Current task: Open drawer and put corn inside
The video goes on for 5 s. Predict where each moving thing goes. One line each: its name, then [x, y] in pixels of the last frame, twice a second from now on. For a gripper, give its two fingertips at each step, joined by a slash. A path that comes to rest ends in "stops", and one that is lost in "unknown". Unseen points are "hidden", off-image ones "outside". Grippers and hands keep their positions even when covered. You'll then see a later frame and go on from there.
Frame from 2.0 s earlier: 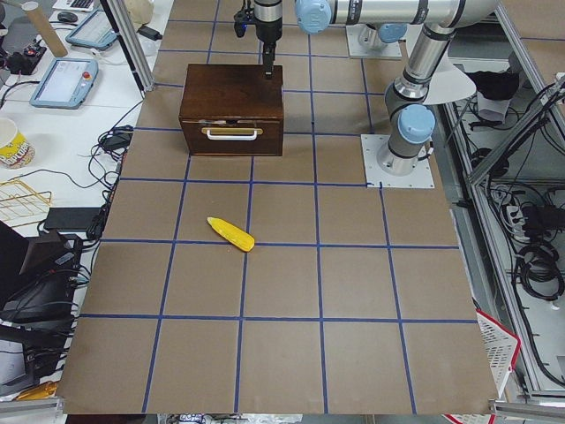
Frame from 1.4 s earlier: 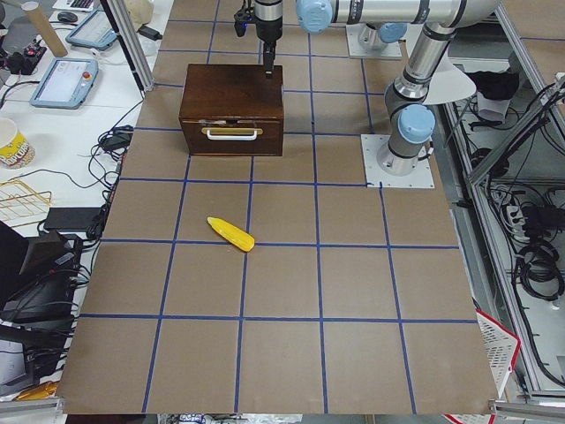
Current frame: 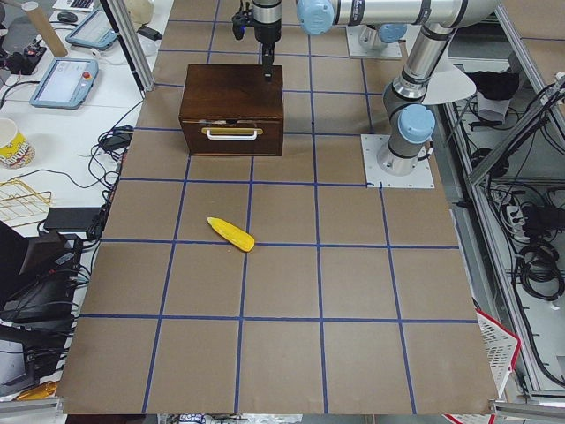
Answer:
robot's left gripper: [269, 82]/[270, 64] [268, 83]/[269, 65] [264, 86]/[264, 68] [255, 92]/[254, 72] [249, 114]/[247, 92] [243, 141]/[244, 116] [236, 152]/[238, 127] [231, 156]/[233, 130] [229, 156]/[229, 130] stops

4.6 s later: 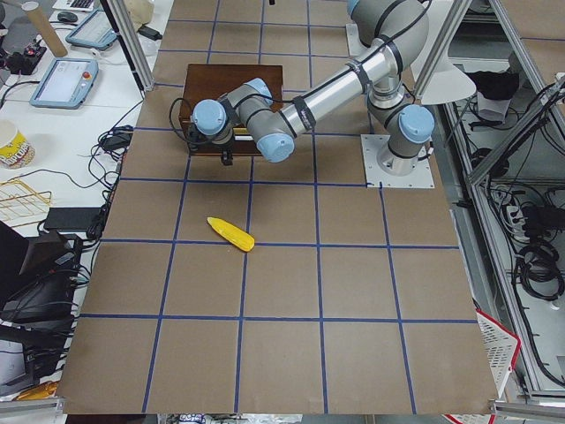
robot's left gripper: [231, 158]/[229, 133] [232, 159]/[230, 134] [235, 159]/[234, 135] [238, 161]/[236, 136] [239, 162]/[237, 137] [237, 163]/[236, 139] [235, 166]/[235, 142] [234, 169]/[234, 145] [232, 174]/[232, 149] [231, 176]/[232, 152] [232, 181]/[233, 156]

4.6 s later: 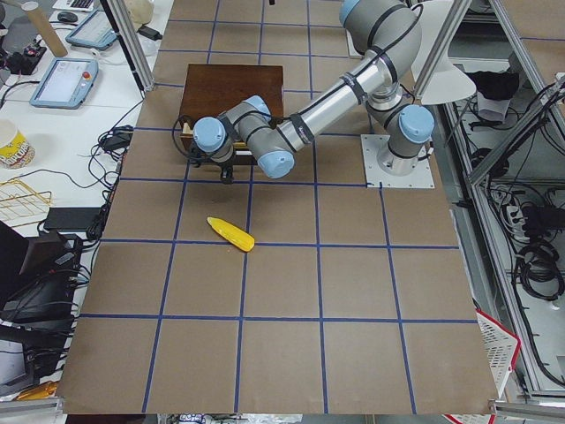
robot's left gripper: [231, 177]/[232, 153] [231, 181]/[233, 157] [228, 182]/[230, 158] [226, 188]/[228, 163] [226, 194]/[228, 169] [225, 196]/[228, 171] [224, 196]/[227, 171] [225, 198]/[228, 172] [221, 218]/[231, 193] [223, 231]/[239, 210] [227, 242]/[246, 224]

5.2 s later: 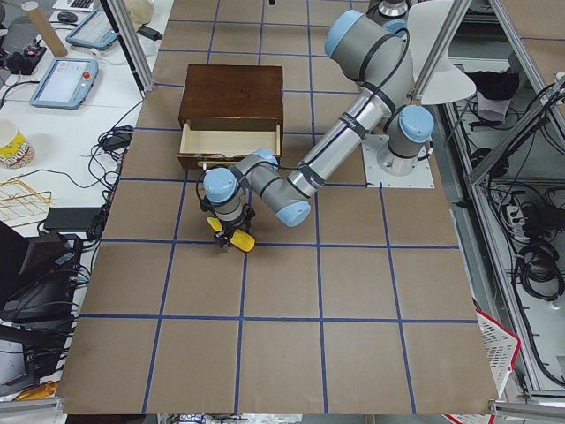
yellow corn cob: [232, 234] [232, 234] [231, 235] [225, 220] [216, 200] [211, 176] [212, 142] [217, 137] [220, 137] [222, 141] [221, 142]
robot's left gripper: [229, 244]/[248, 226] [231, 247]/[249, 230] [236, 245]/[245, 236] [231, 241]/[239, 232] [223, 222]/[229, 215] [223, 180]/[226, 173] [227, 144]/[229, 138] [232, 137]/[233, 131] [235, 141]/[236, 134] [235, 144]/[236, 138] [231, 145]/[232, 139]

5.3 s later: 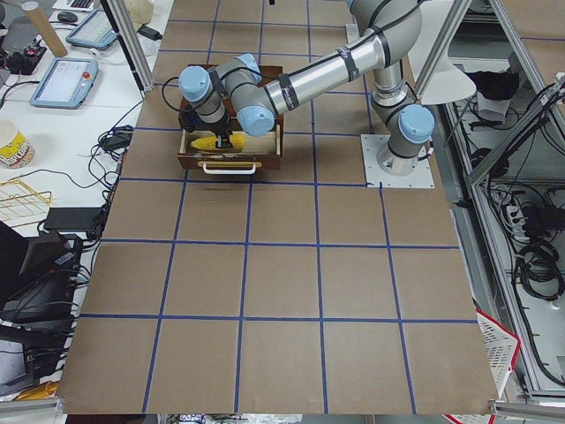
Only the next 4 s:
robot's left gripper: [231, 145]/[232, 139] [229, 150]/[231, 129] [227, 148]/[230, 125] [227, 133]/[231, 111] [233, 100]/[237, 80] [247, 87]/[251, 68] [256, 83]/[258, 65] [265, 82]/[267, 65] [266, 80]/[269, 63]

